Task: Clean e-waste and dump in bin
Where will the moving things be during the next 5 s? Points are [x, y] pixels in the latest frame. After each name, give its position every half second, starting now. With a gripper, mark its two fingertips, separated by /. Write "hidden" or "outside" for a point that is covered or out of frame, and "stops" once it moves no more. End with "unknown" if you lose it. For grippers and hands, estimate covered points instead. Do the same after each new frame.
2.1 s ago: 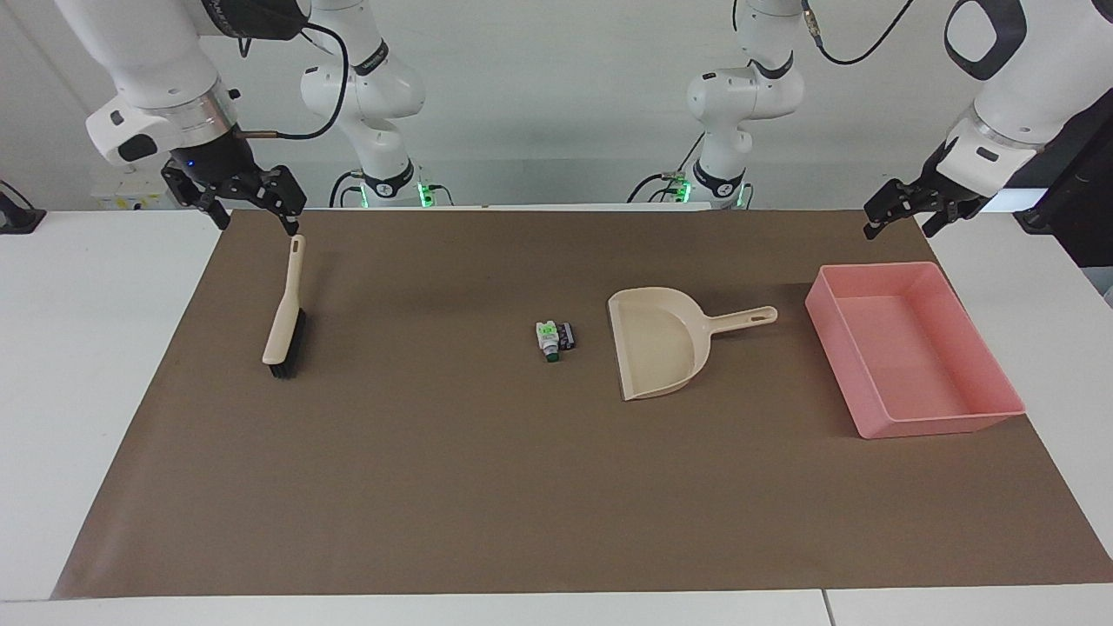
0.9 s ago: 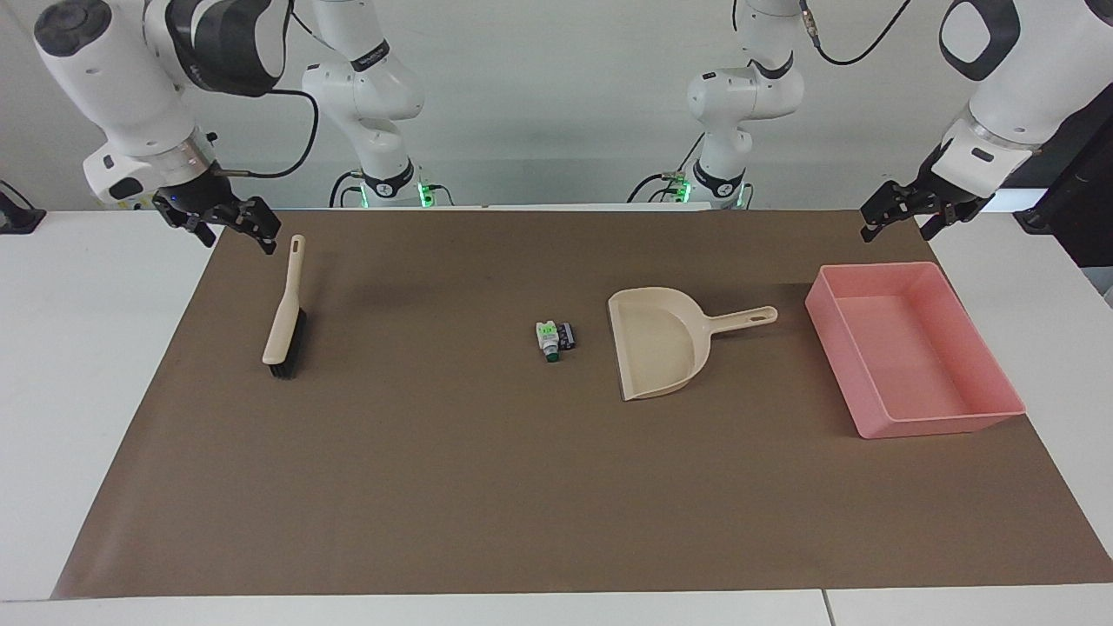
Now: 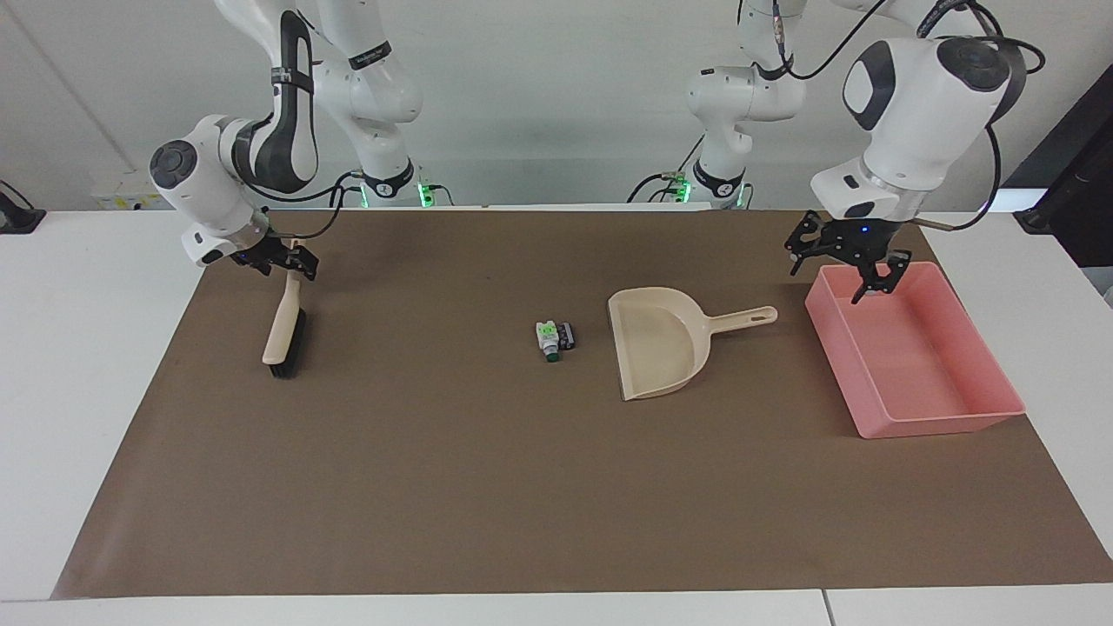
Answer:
beige hand brush: [287, 315] [287, 315] [280, 315] [285, 320] [335, 316] [402, 303] [406, 302] [456, 298] [508, 308] [567, 313] [613, 295]
green and orange push-button switch: [548, 341] [548, 341] [548, 341] [548, 341] [548, 341] [548, 341] [548, 341] [548, 341] [552, 340] [584, 333] [643, 331]
black capacitor: [567, 336] [567, 336] [567, 336] [567, 336] [567, 336] [567, 336] [567, 336] [567, 336] [570, 335] [601, 336] [664, 346]
robot's left gripper: [802, 271]/[859, 296] [766, 294]/[801, 332] [730, 301]/[754, 338] [717, 305]/[738, 341] [710, 305]/[728, 340] [710, 314]/[722, 336] [715, 321]/[721, 334] [699, 319]/[703, 332] stops
robot's right gripper: [269, 272]/[311, 277] [275, 273]/[310, 275] [283, 275]/[306, 276] [293, 279]/[305, 279] [341, 269]/[354, 269] [395, 257]/[408, 257] [399, 256]/[412, 256] [448, 251]/[461, 251] [501, 271]/[513, 271] [565, 271]/[577, 270] [611, 252]/[623, 250]

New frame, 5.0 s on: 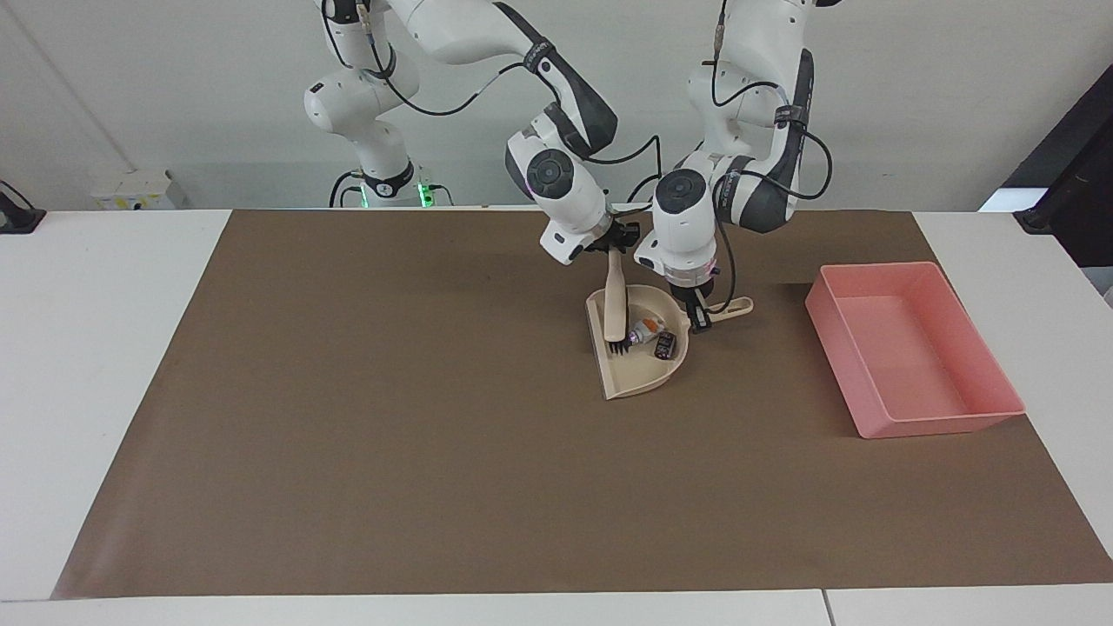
beige hand brush: [616, 296] [586, 291] [439, 311] [336, 331] [280, 341] [286, 338] stops
beige dustpan: [649, 337] [649, 338] [672, 341] [746, 342] [855, 339] [948, 341] [981, 342] [1011, 341] [1043, 330] [1058, 324] [1029, 330]
green and orange push-button switch: [643, 330] [642, 332] [667, 338] [740, 337] [846, 332] [936, 331] [959, 332] [887, 345] [875, 372] stops
black capacitor: [664, 346] [663, 348] [690, 356] [768, 359] [881, 353] [979, 345] [988, 348] [878, 370] hidden hidden hidden
robot's left gripper: [694, 318]/[699, 331] [694, 322]/[698, 335] [716, 332]/[720, 346] [790, 332]/[797, 347] [908, 316]/[921, 331] [1004, 302]/[1021, 315] [1050, 304]/[1065, 318] [1082, 293]/[1098, 306] [1111, 271]/outside outside [1103, 267]/outside
robot's right gripper: [611, 252]/[623, 250] [591, 246]/[603, 246] [447, 259]/[461, 262] [329, 277]/[343, 278] [291, 294]/[304, 294] [294, 295]/[307, 295] [294, 292]/[307, 292] [285, 291]/[314, 291] [251, 298]/[299, 297] [197, 266]/[258, 269] [181, 218]/[242, 227]

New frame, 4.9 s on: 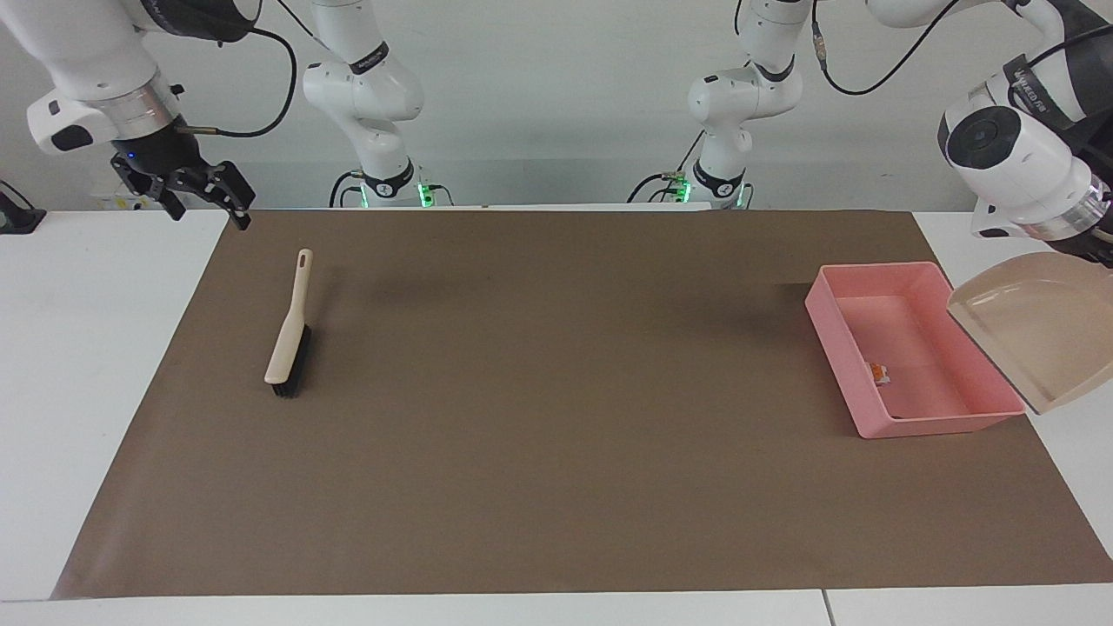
beige dustpan: [1054, 325] [945, 347] [797, 348] [703, 350] [641, 353] [620, 355] stops
robot's left gripper: outside [1016, 299]/[1034, 312] [863, 328]/[871, 343] [745, 339]/[747, 354] [691, 349]/[691, 363] [665, 348]/[665, 362] [679, 331]/[683, 370] [762, 339]/[784, 379] [809, 326]/[851, 362] [819, 302]/[875, 322] [834, 269]/[894, 278]
robot's right gripper: [180, 215]/[241, 225] [197, 225]/[259, 233] [198, 231]/[260, 238] [205, 230]/[267, 237] [206, 230]/[269, 236] [211, 224]/[275, 230] stops

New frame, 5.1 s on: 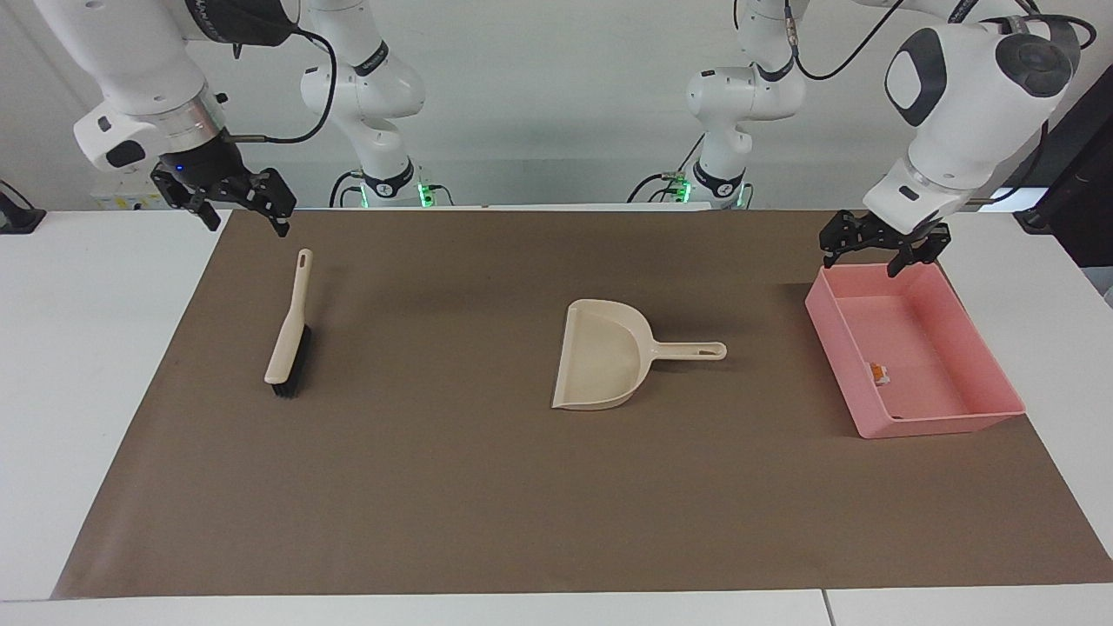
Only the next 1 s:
robot's left gripper: [834, 263]/[893, 270] [852, 239]/[908, 239] [856, 235]/[912, 231]

